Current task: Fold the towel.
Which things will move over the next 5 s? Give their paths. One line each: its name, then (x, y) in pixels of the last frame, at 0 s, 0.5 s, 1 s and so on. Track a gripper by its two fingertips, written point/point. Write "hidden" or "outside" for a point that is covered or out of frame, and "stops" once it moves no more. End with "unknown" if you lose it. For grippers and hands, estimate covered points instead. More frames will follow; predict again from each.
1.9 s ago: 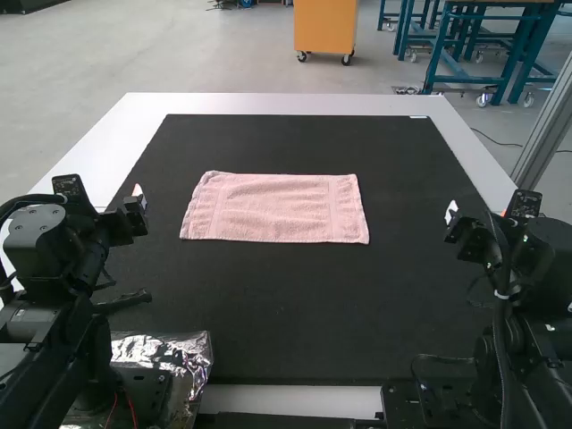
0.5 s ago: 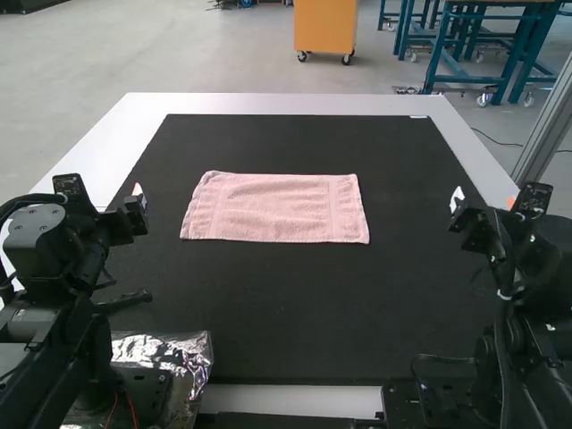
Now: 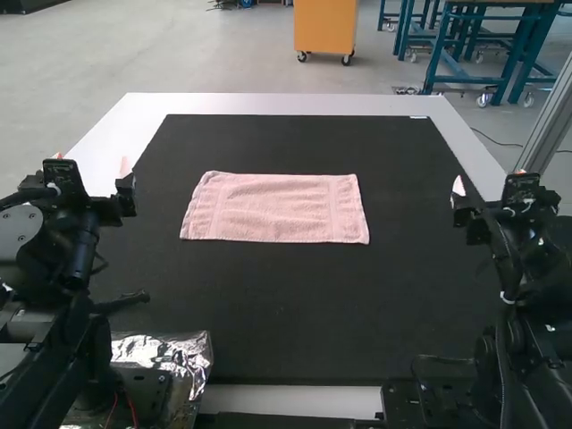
robot's left gripper: (62, 165)/(122, 163) (49, 135)/(112, 141) (129, 145)/(173, 149) (157, 181)/(194, 182) (166, 187)/(201, 187) (165, 186)/(199, 187) (166, 184)/(200, 187) (170, 186)/(202, 188) (170, 190)/(202, 192) (196, 193)/(196, 193) (196, 190)/(196, 190)
robot's right gripper: (463, 177)/(523, 169) (465, 143)/(531, 123) (436, 156)/(481, 151) (369, 181)/(402, 173) (358, 182)/(389, 175) (352, 186)/(382, 179) (343, 186)/(372, 179) (341, 187)/(369, 180) (342, 191)/(370, 184) (351, 189)/(351, 189) (351, 188)/(351, 188)

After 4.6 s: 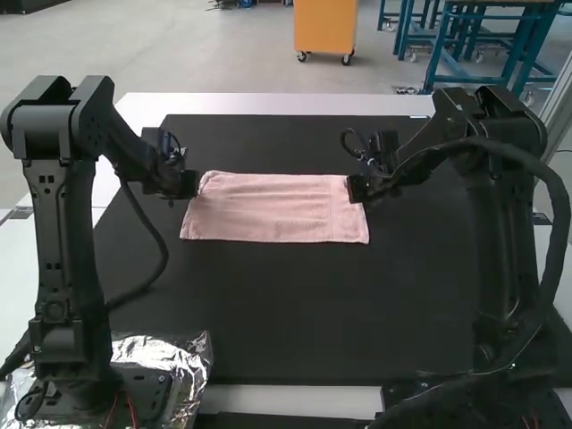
pink towel: (275, 207) (273, 209) (270, 211) (269, 214) (269, 221) (270, 226) (273, 227) (277, 227) (282, 226) (277, 226) (267, 225)
robot's left gripper: (195, 193)/(195, 193) (196, 188)/(196, 188) (185, 180)/(186, 180) (179, 185)/(179, 185) (175, 197)/(175, 197) (163, 217)/(184, 217) (147, 217)/(182, 213) (146, 207)/(181, 202) (146, 206)/(181, 201) (145, 193)/(180, 189) (133, 192)/(169, 187)
robot's right gripper: (351, 189)/(351, 189) (351, 187)/(351, 187) (352, 182)/(352, 182) (356, 181)/(356, 181) (361, 201)/(361, 201) (356, 227)/(374, 225) (348, 221)/(378, 217) (345, 227)/(373, 223) (356, 228)/(356, 228) (370, 194)/(370, 194) (302, 197)/(302, 197)

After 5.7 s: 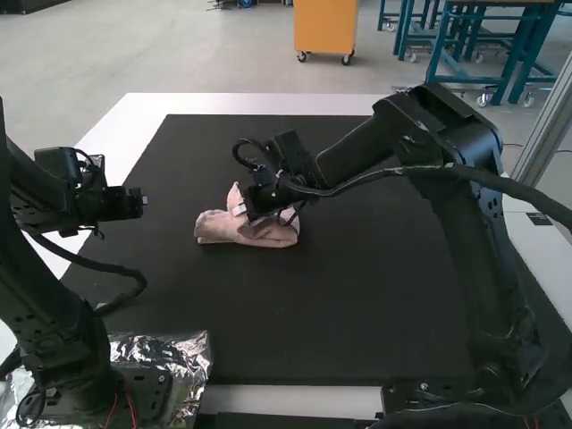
robot's left gripper: (103, 205)/(142, 200) (102, 205)/(142, 200) (103, 208)/(142, 203) (98, 201)/(139, 197) (109, 186)/(152, 185) (105, 162)/(149, 161) (98, 117)/(146, 116) (73, 73)/(131, 73) (12, 56)/(85, 57) (27, 95)/(95, 94) (34, 132)/(102, 129)
robot's right gripper: (236, 207)/(236, 207) (205, 216)/(220, 209) (190, 160)/(206, 154) (225, 195)/(226, 195) (227, 217)/(227, 217) (233, 215)/(234, 215) (270, 59)/(303, 59) (417, 1)/(468, 2) (561, 40)/outside (517, 111)/outside (474, 149)/(536, 151)

